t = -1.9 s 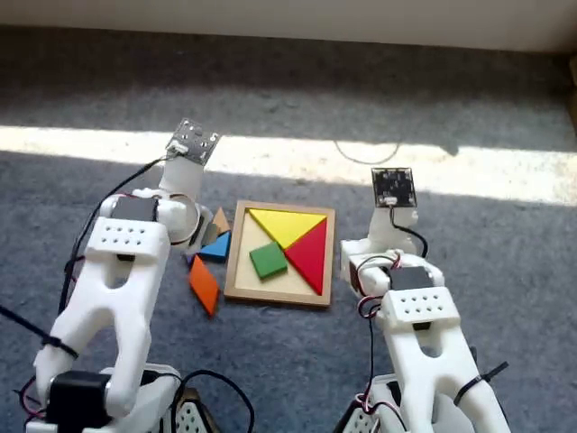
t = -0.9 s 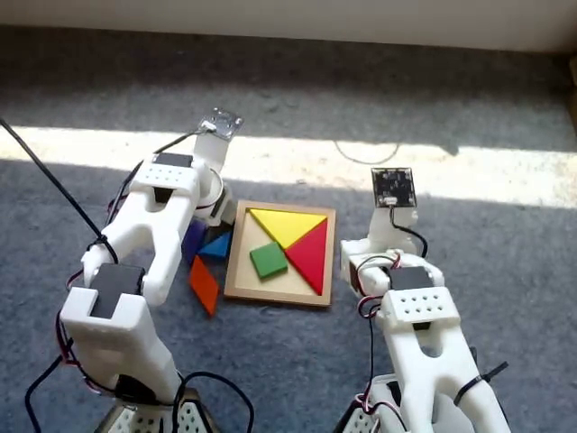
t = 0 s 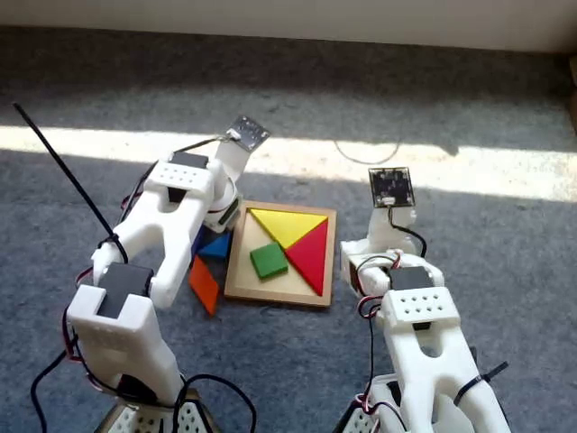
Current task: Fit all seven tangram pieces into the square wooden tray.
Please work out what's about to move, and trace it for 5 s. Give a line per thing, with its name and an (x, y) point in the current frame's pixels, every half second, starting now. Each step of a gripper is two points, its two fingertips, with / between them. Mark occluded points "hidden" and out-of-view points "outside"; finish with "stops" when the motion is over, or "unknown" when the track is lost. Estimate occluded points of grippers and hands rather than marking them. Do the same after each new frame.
left gripper: (209, 220)/(224, 232) (216, 216)/(231, 226) (243, 234)/(262, 237) (242, 232)/(268, 235) (234, 247)/(255, 249) (234, 263)/(251, 267) (242, 253)/(254, 257) (257, 260)/(268, 264) (273, 272)/(283, 277) (273, 255)/(284, 260) (261, 245)/(273, 249)
right gripper: (371, 281)/(359, 283) (371, 281)/(359, 283) (390, 275)/(378, 274) stops

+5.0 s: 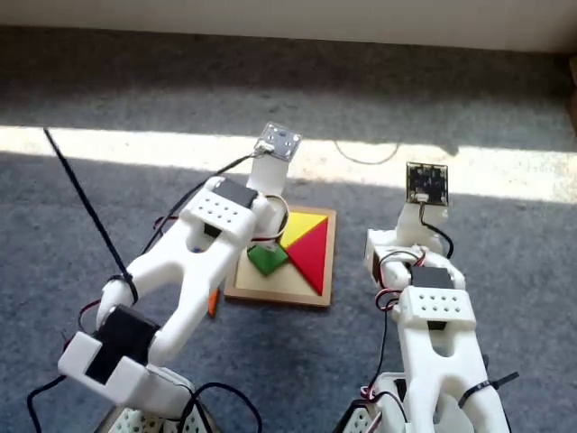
left gripper: (261, 245)/(273, 249) (266, 274)/(277, 279) (258, 252)/(270, 255) (254, 239)/(266, 242) (217, 252)/(229, 255) (194, 262)/(206, 272) (207, 259)/(221, 272) (208, 247)/(223, 261) (208, 243)/(220, 259) stops

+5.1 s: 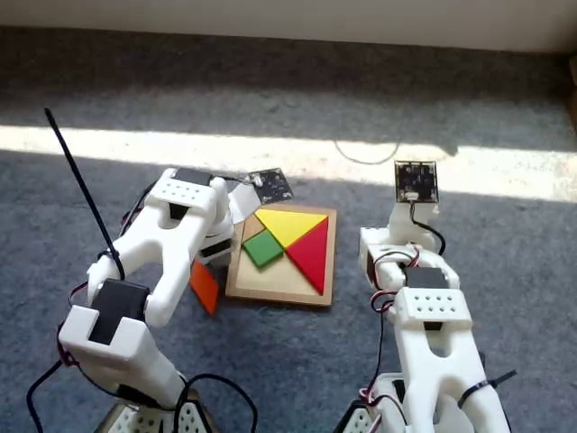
small blue triangle: hidden hidden hidden hidden hidden (266, 240) (283, 241) (294, 244) (294, 247) hidden hidden
left gripper: (213, 242)/(220, 259) (213, 242)/(220, 259) (212, 241)/(220, 258) (226, 242)/(238, 251) (240, 243)/(256, 244) (258, 244)/(275, 237) (267, 242)/(286, 230) (266, 237)/(290, 222) (285, 249)/(306, 237) (283, 262)/(303, 253) (274, 273)/(296, 264)
right gripper: (387, 272)/(374, 272) (387, 272)/(374, 272) (387, 272)/(374, 272) (393, 272)/(380, 271) (399, 272)/(386, 270) stops

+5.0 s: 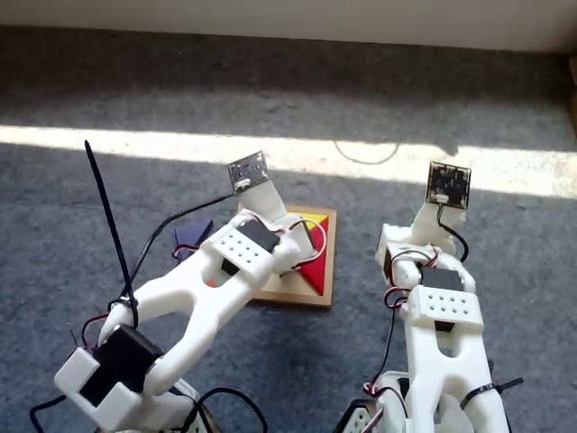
small blue triangle: hidden hidden hidden hidden (278, 272) (279, 275) (279, 275) hidden (286, 271) hidden (263, 281)
left gripper: (274, 273)/(296, 264) (272, 279)/(285, 273) (272, 272)/(288, 264) (272, 266)/(291, 255) (263, 261)/(285, 249) (254, 267)/(275, 255) (259, 282)/(280, 272) (270, 289)/(293, 280) (270, 268)/(290, 257) (274, 275)/(295, 265) (277, 279)/(299, 269)

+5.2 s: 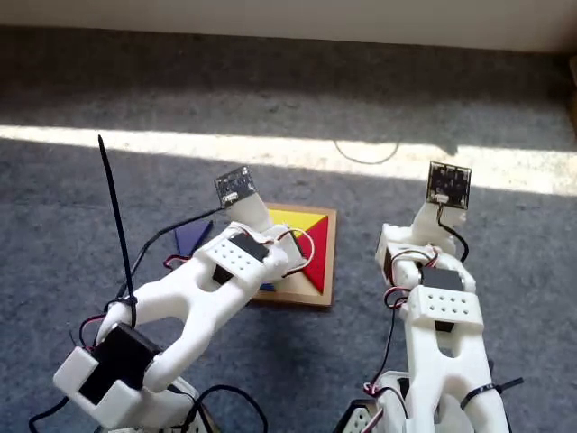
small blue triangle: (263, 281) hidden hidden (261, 279) (261, 279) (261, 279) (262, 278) (278, 276) (281, 273) stops
left gripper: (276, 276)/(298, 266) (264, 281)/(285, 271) (252, 285)/(272, 275) (252, 283)/(272, 274) (261, 278)/(280, 269) (252, 280)/(271, 271) (241, 287)/(260, 277) (259, 288)/(280, 280) (265, 286)/(285, 278) (277, 299)/(297, 294) (270, 298)/(289, 291)

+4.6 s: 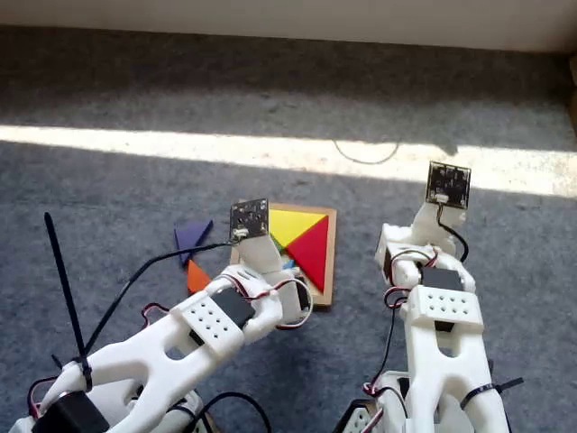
left gripper: (280, 302)/(300, 298) (267, 296)/(287, 290) (263, 291)/(284, 284) (267, 287)/(287, 280) (269, 281)/(289, 273) (256, 267)/(275, 258) (210, 266)/(228, 263) (185, 279)/(203, 284) (177, 273)/(191, 288) (179, 267)/(181, 290) (192, 275)/(191, 299)

